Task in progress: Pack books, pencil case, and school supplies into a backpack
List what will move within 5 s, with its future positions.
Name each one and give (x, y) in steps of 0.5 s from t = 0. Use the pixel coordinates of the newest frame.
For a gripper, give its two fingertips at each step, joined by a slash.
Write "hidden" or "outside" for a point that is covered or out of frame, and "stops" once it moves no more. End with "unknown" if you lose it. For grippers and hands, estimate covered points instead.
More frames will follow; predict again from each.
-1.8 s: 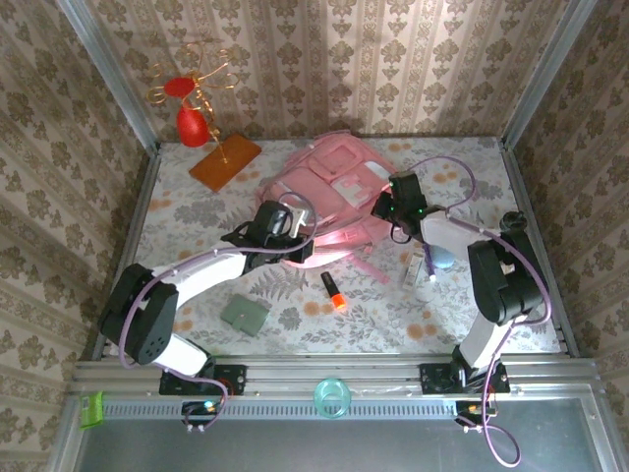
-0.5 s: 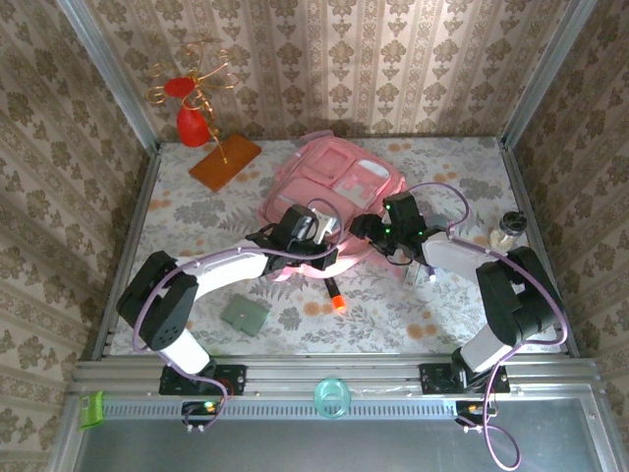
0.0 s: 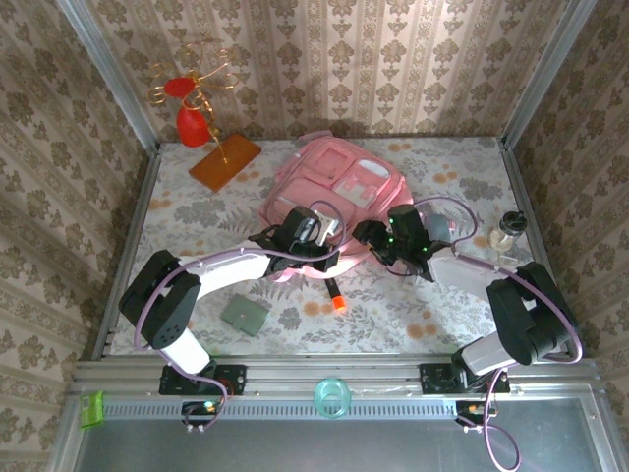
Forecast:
orange and black highlighter: (333, 291) (333, 291) (334, 291) (338, 293) (342, 297) (349, 301) stops
small white box: (414, 269) (414, 269) (414, 269) (414, 269) (414, 269) (414, 269) (414, 269) (414, 269) (414, 269) (423, 274) (427, 275)
left gripper: (339, 260)/(340, 255) (339, 260)/(340, 255) (333, 259)/(334, 254) (318, 257)/(320, 253) (329, 257)/(331, 252) (338, 260)/(340, 255) (321, 260)/(323, 255) (304, 260)/(306, 255) (322, 261)/(324, 256) (334, 262)/(336, 257) (326, 259)/(328, 254)
right gripper: (353, 231)/(355, 236) (347, 231)/(349, 236) (355, 233)/(357, 238) (370, 223)/(371, 228) (367, 212)/(368, 217) (361, 230)/(362, 235) (372, 228)/(373, 233) (383, 225)/(384, 230) (386, 214)/(387, 220) (371, 235)/(372, 241) (373, 235)/(375, 240)

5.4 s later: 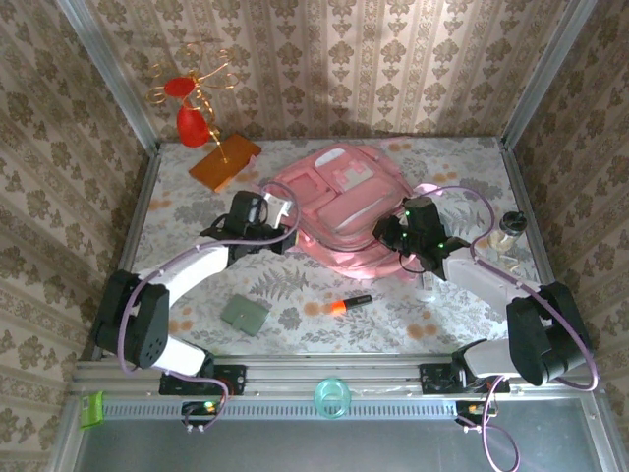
left gripper: (296, 242)/(298, 237) (305, 247)/(307, 242) (314, 252)/(317, 248) (320, 256)/(323, 251) (315, 251)/(318, 246) (310, 246)/(312, 241) (309, 241)/(311, 236) (309, 242)/(311, 237) (307, 242)/(309, 237) (307, 245)/(309, 240) (309, 247)/(310, 240)
right gripper: (374, 231)/(375, 236) (375, 230)/(377, 235) (376, 230)/(378, 235) (378, 229)/(380, 234) (379, 229)/(381, 234) (381, 229)/(383, 234) (381, 229)/(383, 234) (382, 228)/(384, 233) (380, 221)/(381, 225) (376, 201)/(375, 206) (378, 202)/(377, 207)

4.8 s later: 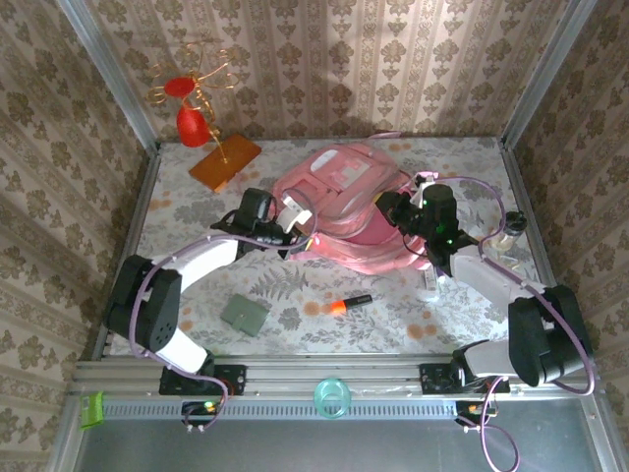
left gripper: (307, 247)/(310, 242) (312, 248)/(310, 236) (314, 249)/(313, 238) (314, 250)/(317, 244) (310, 246)/(313, 241) (305, 243)/(308, 238) (317, 247)/(320, 241) (320, 251)/(324, 244) (315, 247)/(318, 241) (308, 242)/(311, 237) (303, 239)/(306, 234)
right gripper: (376, 198)/(375, 203) (379, 208)/(378, 213) (381, 213)/(380, 218) (381, 213)/(380, 218) (384, 214)/(383, 219) (387, 214)/(386, 219) (387, 214)/(386, 219) (387, 214)/(386, 219) (389, 215)/(388, 220) (390, 217)/(389, 222) (388, 212)/(387, 217)

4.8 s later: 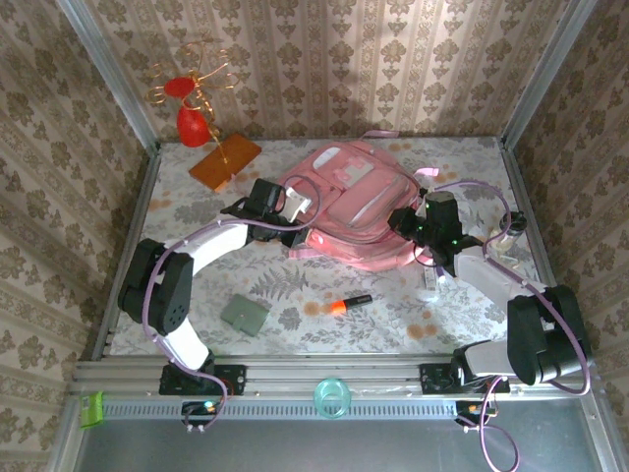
pink backpack: (351, 205) (351, 204) (349, 204) (346, 205) (346, 203) (346, 203) (343, 203) (337, 205) stops
left gripper: (303, 241)/(306, 236) (303, 237)/(306, 232) (307, 242)/(309, 237) (307, 249)/(309, 240) (309, 245)/(311, 231) (308, 239)/(309, 225) (311, 231)/(311, 219) (320, 221)/(319, 211) (328, 210)/(327, 203) (330, 206)/(328, 200) (330, 204)/(328, 199)
right gripper: (389, 218)/(388, 223) (386, 203)/(385, 207) (387, 206)/(386, 211) (388, 210)/(387, 215) (389, 211)/(388, 216) (390, 208)/(389, 213) (382, 203)/(380, 208) (367, 198)/(366, 202) (353, 192)/(351, 197) (381, 210)/(401, 218) (421, 235)/(467, 245)

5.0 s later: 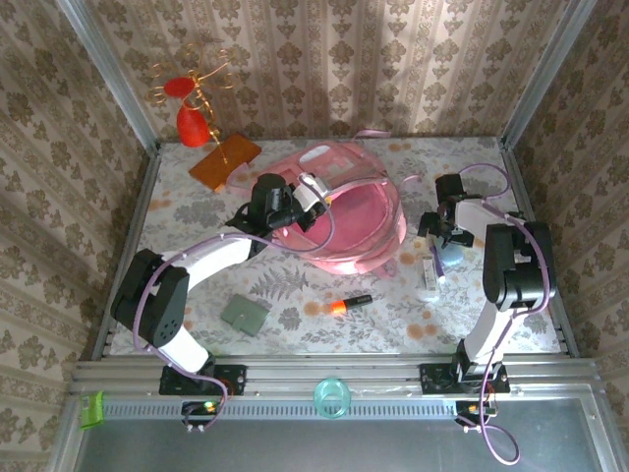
light blue pencil case: (447, 240) (441, 213) (374, 207) (346, 199) (332, 189) stops
green wallet: (245, 315) (245, 315) (245, 315) (245, 315) (245, 315) (245, 315) (245, 315) (257, 302) (278, 281) (300, 254) (329, 201)
left gripper: (330, 204)/(328, 199) (326, 197)/(324, 192) (321, 184)/(320, 179) (317, 176)/(316, 171) (312, 169)/(311, 164) stops
right gripper: (421, 235)/(467, 245) (426, 206)/(443, 219) (363, 199)/(372, 213) (340, 193)/(344, 207) (331, 187)/(330, 201) (294, 230)/(295, 249) (251, 285)/(255, 312) (248, 296)/(253, 324) (273, 278)/(276, 305) (297, 252)/(298, 276) (323, 196)/(320, 211)

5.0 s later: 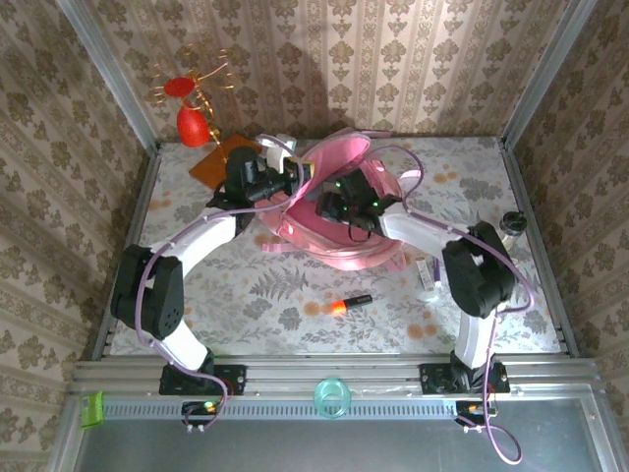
green wallet: (329, 201) (329, 202) (330, 216) (331, 229) hidden hidden hidden hidden hidden hidden hidden
left gripper: (313, 171)/(313, 165) (313, 171)/(313, 165) (323, 194)/(322, 189) (340, 223)/(340, 216) (310, 228)/(309, 216) (281, 226)/(277, 216) (279, 230)/(277, 222) (282, 230)/(279, 225) (288, 229)/(285, 224) (292, 232)/(289, 228) (294, 233)/(291, 228)
right gripper: (323, 196)/(320, 211) (327, 205)/(325, 220) (353, 202)/(352, 213) (381, 189)/(381, 196) (382, 187)/(381, 195) (368, 208)/(366, 218) (360, 215)/(359, 223) (363, 211)/(363, 219) (370, 206)/(370, 215) (326, 235)/(325, 244) (297, 251)/(297, 259)

